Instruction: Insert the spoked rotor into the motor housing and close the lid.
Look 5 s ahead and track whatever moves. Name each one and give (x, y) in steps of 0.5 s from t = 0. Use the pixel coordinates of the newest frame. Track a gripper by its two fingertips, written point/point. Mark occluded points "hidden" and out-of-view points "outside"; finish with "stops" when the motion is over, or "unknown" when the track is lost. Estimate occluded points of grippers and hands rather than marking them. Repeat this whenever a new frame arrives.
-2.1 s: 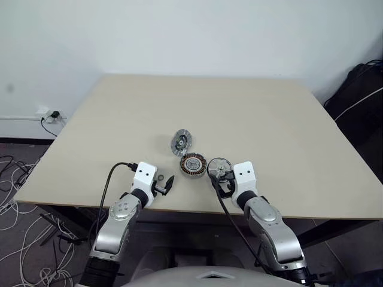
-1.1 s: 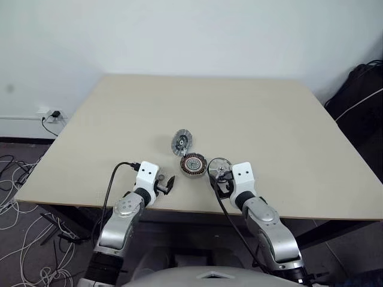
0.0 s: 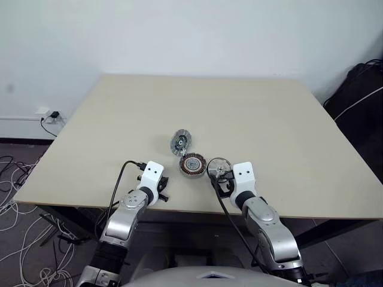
left gripper: (162, 177)/(168, 178) (175, 170)/(181, 171) (187, 165)/(192, 166) (191, 161)/(198, 162) (184, 157)/(195, 159) (160, 160)/(177, 163) (156, 176)/(172, 178) (160, 179)/(175, 181) stops
right gripper: (210, 175)/(216, 172) (211, 174)/(216, 172) (212, 174)/(217, 172) (212, 174)/(217, 172) (211, 173)/(216, 171) (204, 166)/(208, 165) (190, 165)/(194, 163) (189, 165)/(192, 163) stops

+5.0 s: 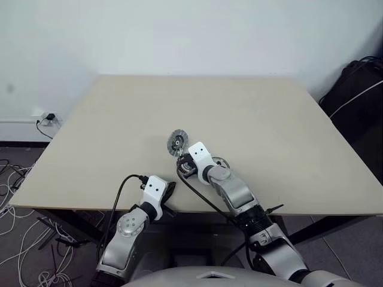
spoked rotor: (217, 170) (217, 170) (217, 170) (217, 170) (217, 170) (217, 170) (216, 170) (216, 169) (215, 169) (213, 174) (212, 177)
right gripper: (187, 165)/(190, 163) (187, 165)/(190, 163) (186, 166)/(189, 164) (186, 164)/(189, 163) (204, 163)/(208, 162) (226, 163)/(231, 162) (229, 165)/(232, 160) (229, 168)/(228, 157) (227, 170)/(224, 155) (224, 174)/(220, 159) (221, 177)/(216, 163)

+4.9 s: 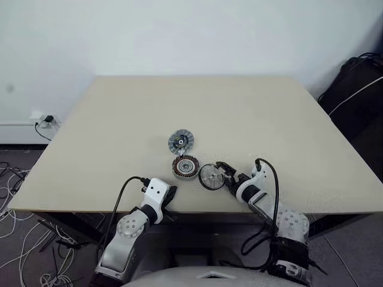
spoked rotor: (211, 177) (213, 177) (213, 178) (211, 182) (211, 182) (211, 182) (211, 174) (211, 173) (211, 173) (213, 170) (215, 166)
right gripper: (221, 177)/(216, 163) (222, 179)/(217, 165) (222, 180)/(217, 168) (226, 182)/(221, 167) (233, 188)/(226, 173) (219, 195)/(211, 181) (217, 185)/(212, 170) (226, 182)/(223, 166) (208, 189)/(206, 172) (210, 181)/(209, 169) (214, 174)/(214, 167)

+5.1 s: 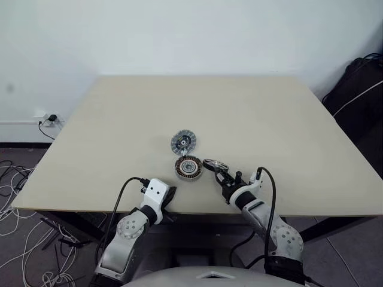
spoked rotor: (215, 166) (217, 165) (217, 167) (218, 169) (218, 170) (217, 169) (216, 165) (213, 155) (201, 159) (192, 161) (187, 163)
right gripper: (215, 172)/(215, 166) (217, 174)/(217, 169) (219, 179)/(219, 174) (221, 183)/(220, 178) (224, 180)/(223, 173) (223, 176)/(222, 169) (223, 174)/(223, 167) (220, 165)/(220, 157) (207, 168)/(206, 160) (199, 169)/(197, 162) (194, 170)/(194, 161)

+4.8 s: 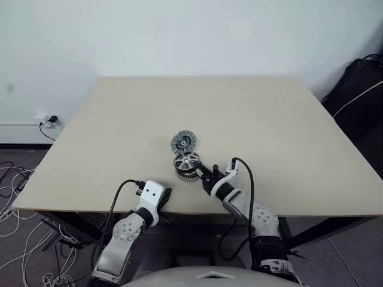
right gripper: (194, 169)/(194, 163) (194, 171)/(193, 160) (204, 169)/(202, 158) (216, 167)/(215, 160) (202, 165)/(203, 161) (188, 166)/(191, 164) (185, 167)/(188, 165) (189, 172)/(192, 165) (192, 177)/(194, 163) (190, 177)/(192, 161) (188, 177)/(191, 159)

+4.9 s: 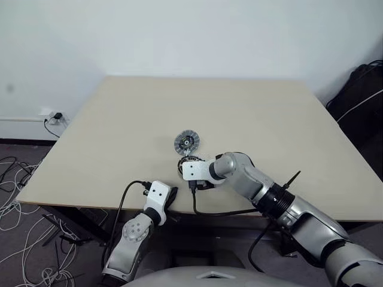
spoked rotor: (191, 167) (190, 166) (193, 164) (202, 163) (214, 164) (219, 165) (224, 165) (224, 167) (220, 170) (217, 171) (216, 171)
motor housing with copper coils: (191, 169) (190, 167) (193, 166) (201, 165) (212, 167) (218, 168) (223, 168) (224, 170) (220, 173) (217, 174) (216, 173)
round lid with circuit board: (187, 142) (185, 143) (191, 142) (210, 143) (234, 148) (243, 155) (252, 161) (252, 162) (244, 160) hidden hidden
right gripper: (189, 177)/(191, 160) (188, 177)/(191, 158) (191, 177)/(194, 155) (197, 174)/(206, 154) (204, 173)/(221, 155) (208, 168)/(226, 161) (211, 162)/(232, 167) (208, 162)/(228, 169) (198, 167)/(212, 167) (191, 159)/(203, 155) (184, 144)/(200, 135)

